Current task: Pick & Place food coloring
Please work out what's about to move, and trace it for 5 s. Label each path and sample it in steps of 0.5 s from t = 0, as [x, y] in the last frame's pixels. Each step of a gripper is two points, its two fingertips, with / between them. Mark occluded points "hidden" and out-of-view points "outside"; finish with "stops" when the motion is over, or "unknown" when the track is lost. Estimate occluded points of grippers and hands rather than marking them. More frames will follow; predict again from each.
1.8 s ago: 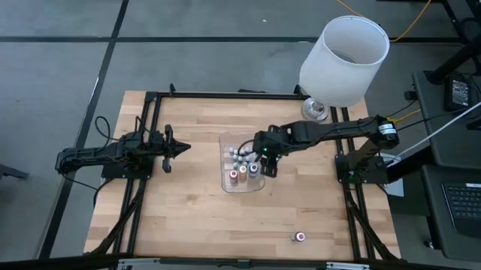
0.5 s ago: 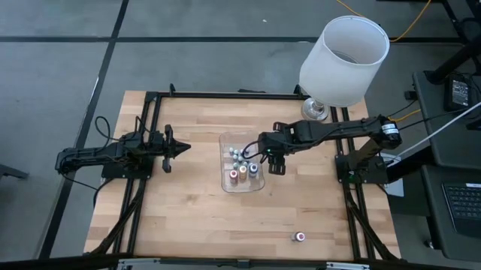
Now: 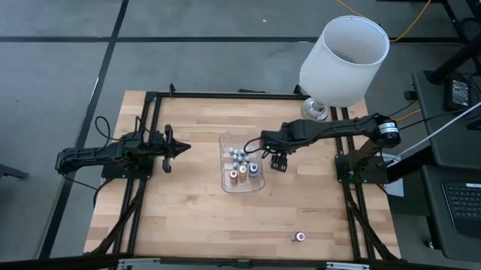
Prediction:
blue food coloring bottle: hidden hidden hidden hidden [277, 155] [270, 158] [251, 167] hidden hidden hidden hidden
robot's right gripper: [276, 158]/[280, 144] [273, 164]/[279, 149] [275, 164]/[281, 150] [274, 162]/[278, 151] [281, 161]/[283, 155] [276, 157]/[277, 150] [253, 166]/[253, 158] [248, 183]/[248, 175] [249, 180]/[251, 172] [250, 182]/[253, 175] [251, 186]/[254, 179]

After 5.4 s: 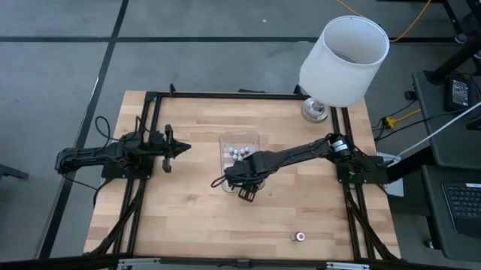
robot's right gripper: [250, 185]/[254, 177] [253, 186]/[259, 175] [252, 183]/[258, 171] [264, 202]/[269, 188] [287, 233]/[295, 220] [299, 243]/[312, 227] [296, 245]/[306, 229] [296, 245]/[303, 232] [298, 243]/[302, 236] [298, 243]/[301, 237] [294, 246]/[301, 231]

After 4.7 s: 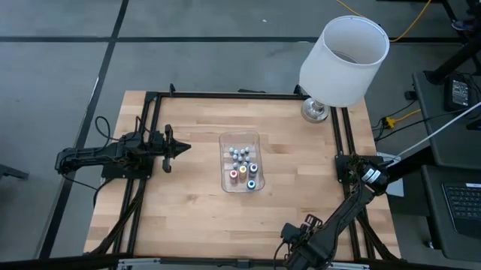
robot's right gripper: [298, 244]/[302, 236] [290, 245]/[298, 230] [291, 242]/[296, 232] [295, 238]/[298, 230] [283, 212]/[287, 205] [254, 191]/[258, 185] [247, 175]/[253, 170] [239, 178]/[245, 173] stops

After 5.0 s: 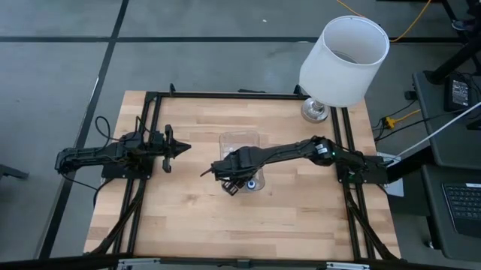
robot's right gripper: [241, 181]/[246, 176] [239, 184]/[246, 176] [238, 179]/[245, 171] [262, 127]/[262, 126] [301, 131]/[301, 131] [330, 145]/[330, 145] [309, 155]/[309, 155] [302, 159]/[302, 159] stops

